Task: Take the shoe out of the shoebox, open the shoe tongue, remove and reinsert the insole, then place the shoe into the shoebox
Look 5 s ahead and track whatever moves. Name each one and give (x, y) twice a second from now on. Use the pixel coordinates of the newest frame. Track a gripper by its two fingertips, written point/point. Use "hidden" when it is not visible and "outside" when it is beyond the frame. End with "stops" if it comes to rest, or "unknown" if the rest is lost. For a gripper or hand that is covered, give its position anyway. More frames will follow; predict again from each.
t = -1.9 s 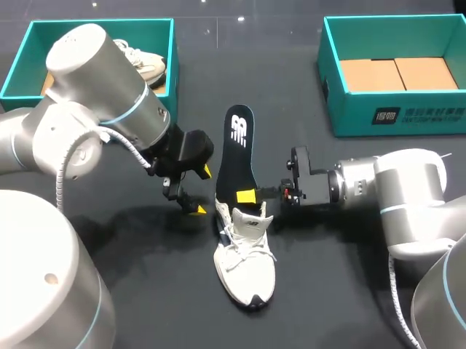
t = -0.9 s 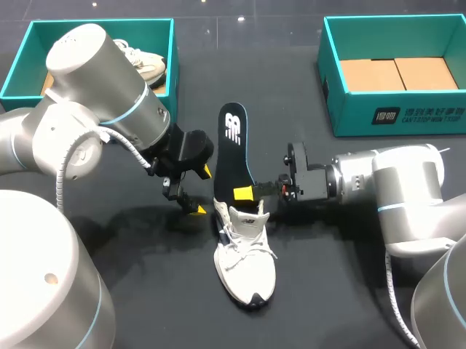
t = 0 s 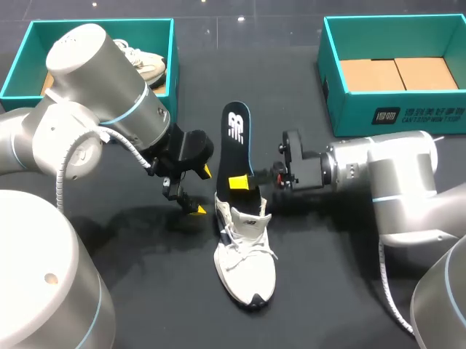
black insole: (237, 173) (237, 173) (238, 174) (240, 185) (240, 192) (240, 198) (240, 198) (240, 198) (241, 204) (242, 215) (243, 220)
robot's right gripper: (229, 182)/(229, 180) (228, 172)/(228, 170) (227, 170)/(227, 170) (228, 182)/(228, 182) (228, 196)/(228, 196) (227, 198)/(227, 196) (224, 193)/(224, 190) (228, 178)/(228, 175) (230, 179)/(230, 179) (230, 198)/(230, 197) (229, 199)/(229, 197)

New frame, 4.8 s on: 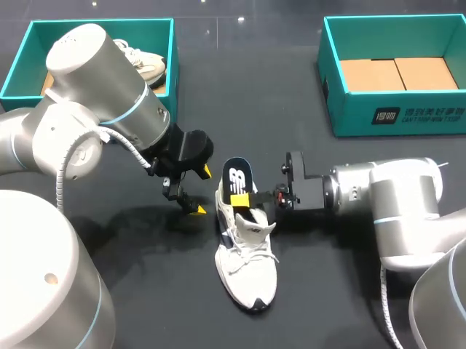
black insole: (243, 220) (243, 218) (243, 219) (244, 228) (244, 230) stops
robot's left gripper: (207, 180)/(202, 212) (207, 180)/(202, 212) (207, 180)/(202, 212) (207, 180)/(202, 212) (207, 180)/(202, 212) (207, 180)/(202, 212) (207, 180)/(202, 212) (206, 180)/(202, 212) (204, 179)/(200, 211) (195, 170)/(189, 202) (175, 164)/(162, 197)
robot's right gripper: (230, 200)/(230, 200) (227, 191)/(228, 188) (232, 177)/(232, 177) (231, 191)/(231, 191) (229, 195)/(230, 193) (228, 179)/(229, 177) (231, 189)/(231, 189) (228, 186)/(230, 183) (232, 180)/(234, 177) (243, 177)/(246, 174) (257, 169)/(262, 167)

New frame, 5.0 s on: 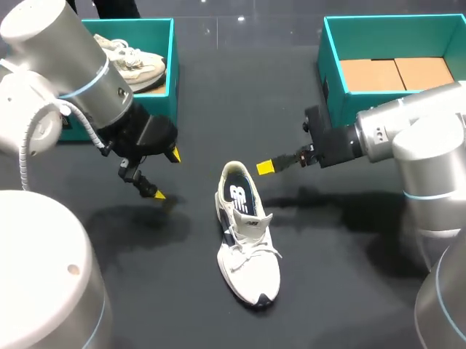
robot's left gripper: (175, 164)/(162, 197) (146, 150)/(131, 184) (124, 140)/(109, 174) (111, 132)/(93, 165) (108, 128)/(90, 161) stops
robot's right gripper: (257, 169)/(262, 167) (271, 161)/(278, 160) (274, 152)/(283, 151) (278, 152)/(279, 152) (261, 159)/(261, 159) (243, 162)/(243, 162) (227, 173)/(227, 173) (233, 184)/(233, 184) (248, 189)/(248, 189) (248, 198)/(248, 198) (240, 188)/(240, 188)

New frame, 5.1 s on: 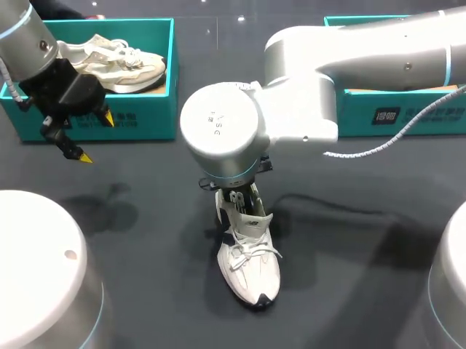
robot's right gripper: (238, 186)/(238, 186) (234, 198)/(235, 198) (238, 199)/(238, 199) (237, 209)/(237, 209) (239, 205)/(239, 205) (242, 204)/(248, 202) (230, 216)/(260, 207) (224, 214)/(263, 202) (224, 222)/(264, 211) (228, 231)/(270, 222) (230, 244)/(275, 237)

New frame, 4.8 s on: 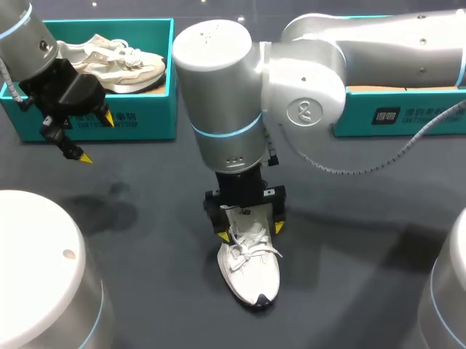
robot's right gripper: (229, 238)/(272, 230) (230, 248)/(276, 241) (245, 257)/(260, 254) (241, 249)/(254, 246) (237, 235)/(248, 233) (239, 221)/(249, 219) (246, 225)/(257, 223) (249, 221)/(258, 219) (248, 212)/(258, 209) (244, 214)/(253, 211) (241, 196)/(255, 187)

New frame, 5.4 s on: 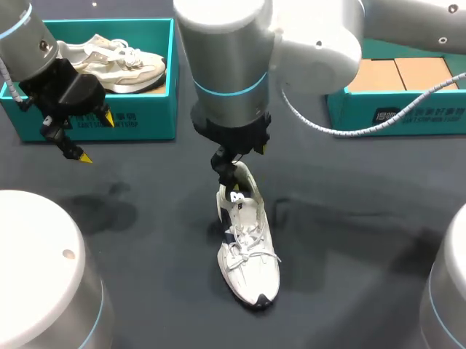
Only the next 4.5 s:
white sneaker: (248, 237) (248, 237) (248, 237) (248, 237) (248, 237) (248, 235) (249, 232) (250, 228) (256, 215) (274, 189)
black insole: (246, 238) (246, 238) (246, 238) (246, 238) (246, 238) (247, 237) (248, 234) (249, 231) (255, 218) (272, 193)
robot's right gripper: (234, 186)/(256, 156) (238, 183)/(250, 147) (232, 175)/(235, 139) (235, 179)/(234, 145) (240, 184)/(238, 152) (239, 188)/(237, 158) (239, 185)/(238, 167) (238, 180)/(238, 175) (247, 158)/(247, 152) (269, 120)/(269, 114)

